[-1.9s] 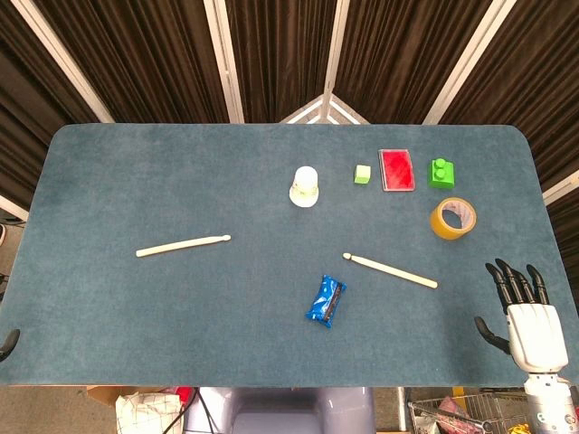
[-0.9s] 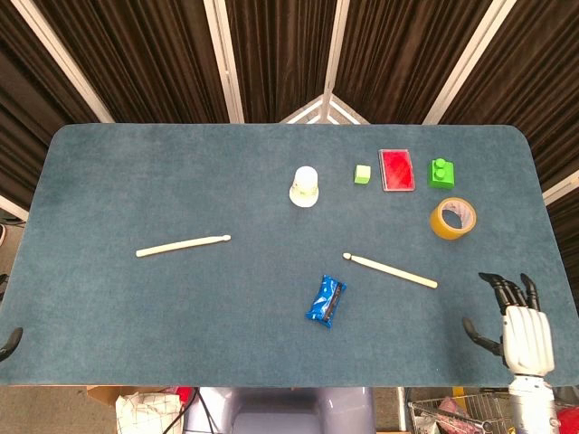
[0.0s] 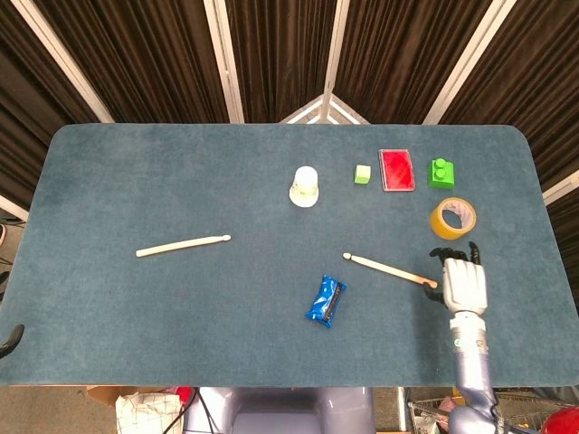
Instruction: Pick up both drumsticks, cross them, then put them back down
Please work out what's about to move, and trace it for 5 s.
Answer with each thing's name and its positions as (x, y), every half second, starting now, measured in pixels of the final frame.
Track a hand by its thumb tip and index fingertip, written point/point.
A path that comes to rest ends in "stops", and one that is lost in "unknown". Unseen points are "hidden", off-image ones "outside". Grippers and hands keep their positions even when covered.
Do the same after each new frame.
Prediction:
wooden drumstick: (390, 270) (390, 270) (390, 270) (390, 270) (390, 270) (390, 270) (390, 270) (389, 269) (384, 265) (386, 259) (400, 241)
left robot hand: (22, 326)/(8, 272) (18, 325)/(5, 272) (18, 325)/(4, 271) (20, 325)/(6, 272) (21, 325)/(9, 272) (25, 326)/(14, 273) (25, 326)/(14, 273) (27, 326)/(16, 273) (29, 321)/(18, 270) (29, 312)/(18, 265) (39, 291)/(33, 249)
right robot hand: (425, 284)/(431, 254) (410, 283)/(413, 259) (405, 282)/(407, 264) (402, 280)/(404, 268) (399, 279)/(400, 267) (401, 279)/(402, 269) (399, 279)/(400, 269) (399, 279)/(400, 269) (392, 276)/(395, 266) (387, 267)/(394, 258) (401, 250)/(407, 239)

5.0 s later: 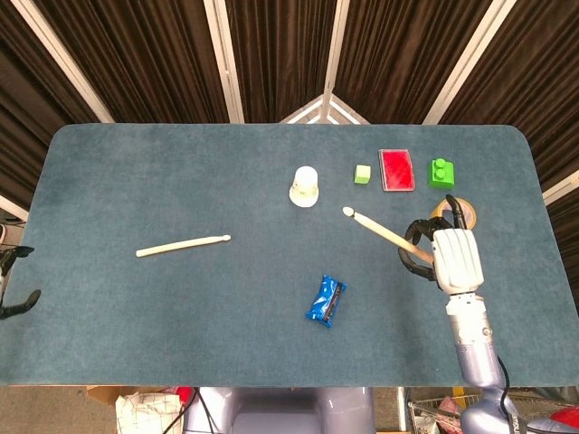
wooden drumstick: (400, 241) (409, 238) (425, 238) (437, 239) (446, 235) (451, 233) stops
left robot hand: (39, 291)/(33, 249) (83, 257)/(80, 228) (137, 242)/(134, 222) (149, 248)/(147, 229) (164, 252)/(163, 236) (172, 254)/(170, 242) (176, 256)/(175, 244) (179, 258)/(177, 246) (179, 260)/(178, 249) (176, 260)/(175, 249) (175, 261)/(173, 250)
right robot hand: (401, 250)/(407, 239) (409, 245)/(415, 235) (425, 245)/(432, 235) (437, 246)/(444, 235) (444, 242)/(451, 231) (448, 240)/(455, 228) (451, 241)/(458, 230) stops

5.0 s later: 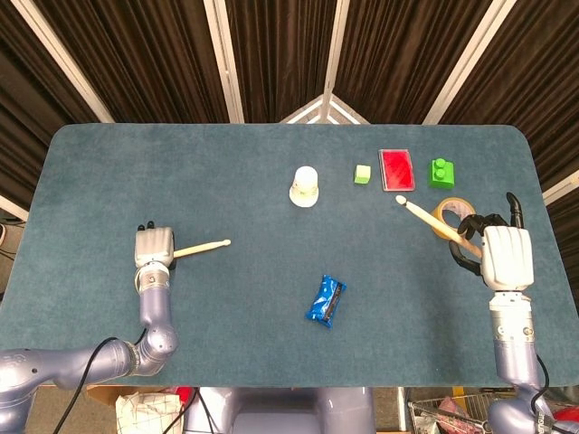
wooden drumstick: (453, 235) (455, 235) (453, 234) (452, 231) (452, 224) (421, 211) (365, 197) (333, 202) (321, 216) (313, 222) (312, 225)
wooden drumstick: (185, 252) (185, 252) (180, 249) (180, 243) (184, 231) (193, 223) (210, 229) (227, 232) (244, 234) (257, 238) (269, 237)
left robot hand: (175, 261)/(173, 250) (176, 261)/(174, 249) (172, 257)/(171, 246) (170, 250)/(169, 239) (174, 238)/(173, 227) (188, 230)/(185, 221) (210, 234)/(206, 225) (228, 237)/(224, 227) (244, 239)/(240, 230) (257, 243)/(253, 234) (267, 243)/(263, 234)
right robot hand: (451, 241)/(459, 231) (453, 241)/(460, 231) (451, 241)/(459, 231) (451, 238)/(458, 228) (451, 230)/(458, 220) (420, 218)/(428, 207) (367, 206)/(374, 196) (336, 211)/(342, 200) (325, 223)/(330, 212) (319, 230)/(323, 219) (318, 232)/(322, 221)

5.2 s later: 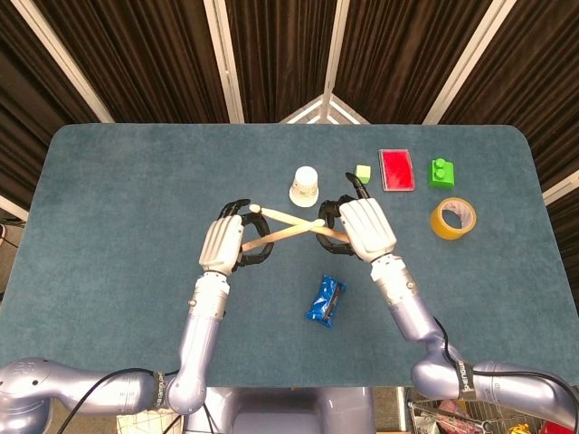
wooden drumstick: (312, 226) (308, 227) (304, 231) (310, 226) (357, 218) (370, 242) (378, 245) (382, 245) (385, 245) (390, 253) (395, 262)
wooden drumstick: (275, 237) (271, 237) (269, 239) (271, 240) (211, 236) (159, 243) (166, 250) (174, 249) stops
left robot hand: (271, 243)/(267, 234) (270, 242)/(265, 234) (270, 243)/(265, 235) (269, 245)/(264, 237) (207, 242)/(203, 233) (151, 248)/(148, 239) (158, 255)/(157, 245) (161, 253)/(163, 233) (142, 236)/(144, 205) (111, 235)/(112, 200) (87, 248)/(88, 210)
right robot hand: (318, 232)/(322, 221) (315, 234)/(319, 222) (312, 238)/(316, 225) (318, 234)/(322, 222) (360, 225)/(366, 215) (374, 249)/(379, 238) (381, 252)/(385, 241) (385, 251)/(389, 240) (389, 251)/(393, 241) (396, 260)/(398, 249) (403, 270)/(403, 258)

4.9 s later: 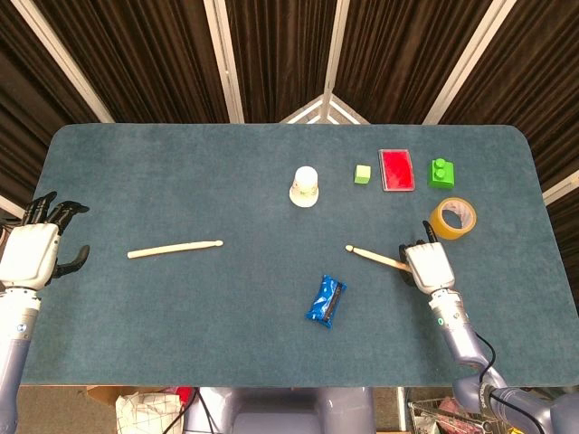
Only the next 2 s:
left robot hand: (87, 247)/(88, 209) (88, 251)/(90, 213) (96, 270)/(97, 226) (73, 322)/(65, 268) (53, 342)/(42, 288)
right robot hand: (402, 270)/(403, 259) (408, 267)/(406, 251) (408, 259)/(406, 221) (447, 275)/(456, 225) (482, 314)/(483, 263)

